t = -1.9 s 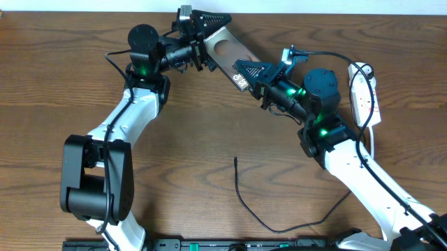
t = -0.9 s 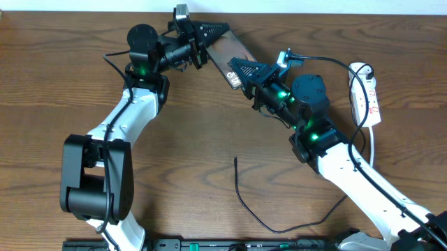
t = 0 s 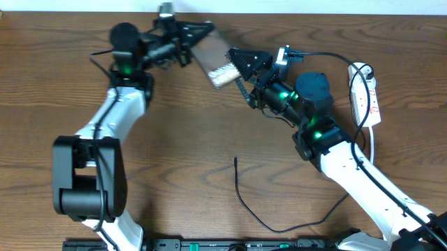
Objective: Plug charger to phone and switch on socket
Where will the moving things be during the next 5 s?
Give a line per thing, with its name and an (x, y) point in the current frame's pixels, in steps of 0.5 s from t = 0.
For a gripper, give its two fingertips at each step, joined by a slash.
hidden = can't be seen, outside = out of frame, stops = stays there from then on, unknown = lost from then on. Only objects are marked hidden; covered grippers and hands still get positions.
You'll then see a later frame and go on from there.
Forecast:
Galaxy smartphone: (213, 56) (149, 66) (148, 70) (148, 72) stops
black charging cable: (337, 205) (337, 205) (337, 205) (337, 205) (337, 205) (337, 205) (337, 205) (328, 201) (305, 194) (289, 185) (283, 177)
robot's left gripper: (209, 27)/(209, 26) (148, 36)/(148, 36) (148, 41)/(148, 41) stops
robot's right gripper: (231, 54)/(235, 76) (221, 98)/(239, 109) (221, 161)/(250, 162) (216, 166)/(247, 163) (225, 172)/(244, 171) (232, 171)/(239, 171) (234, 166)/(240, 166) (233, 170)/(233, 170) (180, 170)/(180, 170) (167, 152)/(167, 152) (167, 129)/(167, 129)

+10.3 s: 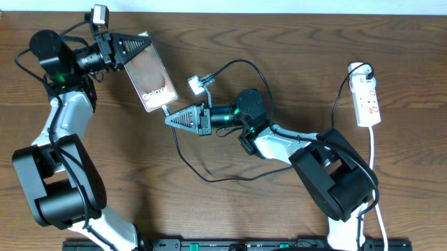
Galaxy smartphone: (150, 72) (150, 72) (150, 72) (150, 71) (149, 69) (149, 69) (151, 72) (148, 73) (145, 73) (148, 76) (160, 87)
robot's left gripper: (150, 41)/(150, 41) (150, 41)/(150, 41) (150, 41)/(150, 41) (150, 41)/(150, 40) (149, 39)/(149, 39) (149, 39)/(149, 39) (149, 40)/(149, 39) (144, 43)/(144, 42) (144, 43)/(144, 43) (145, 44)/(145, 44) (159, 60)/(158, 60)
robot's right gripper: (167, 120)/(167, 120) (167, 120)/(167, 120) (167, 119)/(167, 119) (167, 116)/(167, 116) (167, 114)/(167, 114) (167, 113)/(167, 113) (167, 112)/(167, 112) (167, 115)/(168, 111) (195, 106)/(206, 113) (233, 108)/(257, 110) (252, 109)/(282, 110)

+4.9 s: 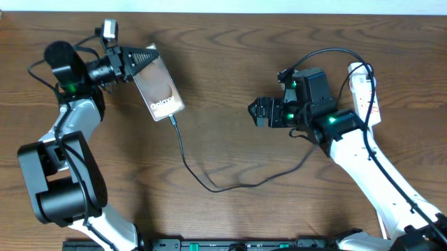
Galaxy smartphone: (158, 82) (166, 108) (170, 129) (180, 135) (180, 137) (180, 139) (181, 140) (182, 142) (182, 143) stops
black charging cable: (282, 174) (292, 188) (299, 196) (305, 200) (306, 201) (306, 202) (307, 202) (308, 203) (309, 203) stops
robot's left gripper: (157, 55)/(157, 55) (161, 87)/(162, 86) (163, 110)/(164, 109) (176, 116)/(176, 115) (175, 121)/(176, 120) (174, 123)/(177, 121) (174, 126)/(180, 121) (173, 129)/(180, 123) (171, 131)/(180, 123) (168, 134)/(178, 126) (168, 136)/(178, 128)

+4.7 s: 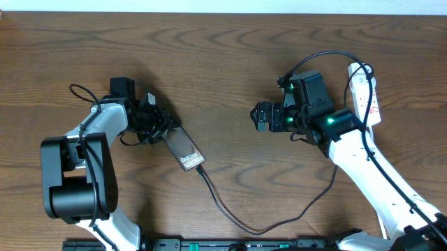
robot's left gripper: (168, 135)/(178, 126) (168, 137)/(178, 128) (167, 138)/(180, 126) (167, 138)/(180, 126) (166, 138)/(182, 123) (166, 139)/(182, 123) (164, 141)/(183, 123) (164, 144)/(183, 125) (164, 147)/(183, 128) (164, 148)/(183, 129) (143, 134)/(168, 119)

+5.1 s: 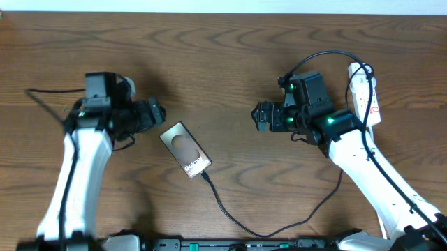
robot's left gripper: (138, 125)/(165, 113) (124, 111)/(156, 103) (112, 102)/(146, 95) (125, 98)/(159, 98) (147, 97)/(180, 103) (147, 99)/(180, 105) (147, 100)/(180, 106) stops
robot's right gripper: (253, 114)/(284, 114) (255, 114)/(286, 115) (257, 117)/(288, 118) (257, 115)/(286, 118) (338, 80)/(364, 91) (385, 91)/(407, 109) (373, 87)/(398, 96) (361, 84)/(387, 90) (351, 88)/(375, 92) (348, 87)/(372, 90) (348, 86)/(372, 90)

